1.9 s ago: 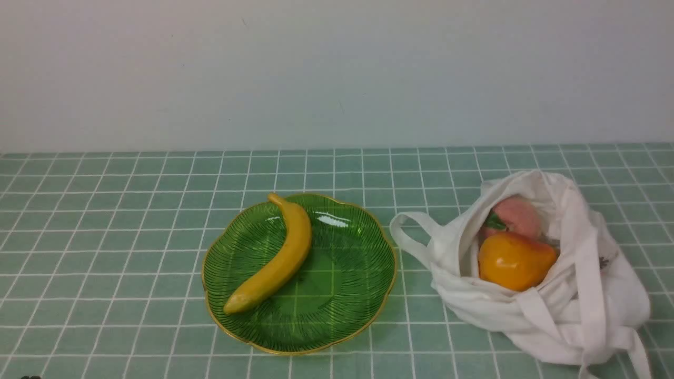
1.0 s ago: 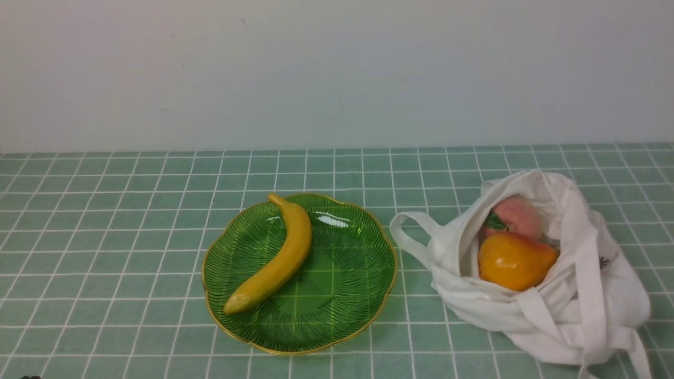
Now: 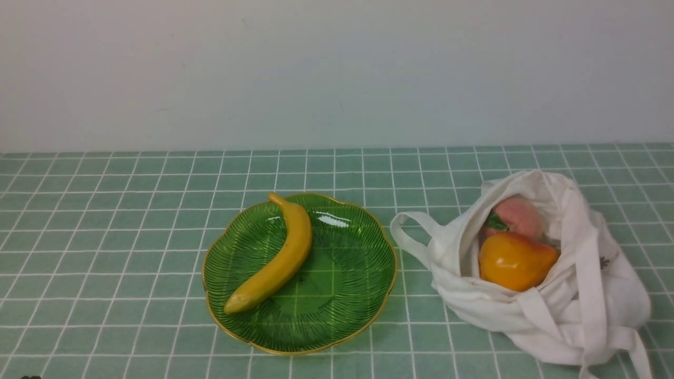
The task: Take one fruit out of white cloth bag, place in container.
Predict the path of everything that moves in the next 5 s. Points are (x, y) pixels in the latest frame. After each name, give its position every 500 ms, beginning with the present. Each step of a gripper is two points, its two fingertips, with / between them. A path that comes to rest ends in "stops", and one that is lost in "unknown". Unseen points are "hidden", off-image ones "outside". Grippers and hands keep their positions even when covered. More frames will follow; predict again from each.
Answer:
orange-red pear: (517, 261) (517, 261) (517, 261) (517, 261) (518, 263) (521, 263) (520, 263) (520, 263) (523, 263) (524, 264) (538, 216)
white cloth bag: (539, 274) (539, 274) (539, 274) (539, 274) (539, 274) (541, 275) (541, 276) (541, 276) (541, 276) (541, 276) (517, 276)
robot's right gripper: outside outside outside (494, 203)/(524, 184) (489, 266)/(534, 232) (491, 272)/(530, 246) (520, 208)/(525, 206) (496, 222)/(508, 215) (492, 284)/(537, 252) (497, 283)/(539, 255) (510, 213)/(563, 188)

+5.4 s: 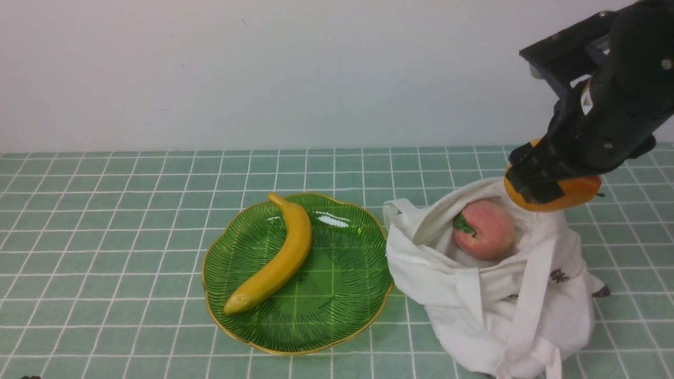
orange-red pear: (550, 177) (422, 228) (313, 274) (290, 293) (286, 308) (295, 308) stops
robot's right gripper: (531, 191)/(585, 162) (343, 240)/(385, 206) (312, 287)/(349, 255) (323, 259)/(367, 219) (528, 36)/(533, 34) outside outside outside outside outside outside

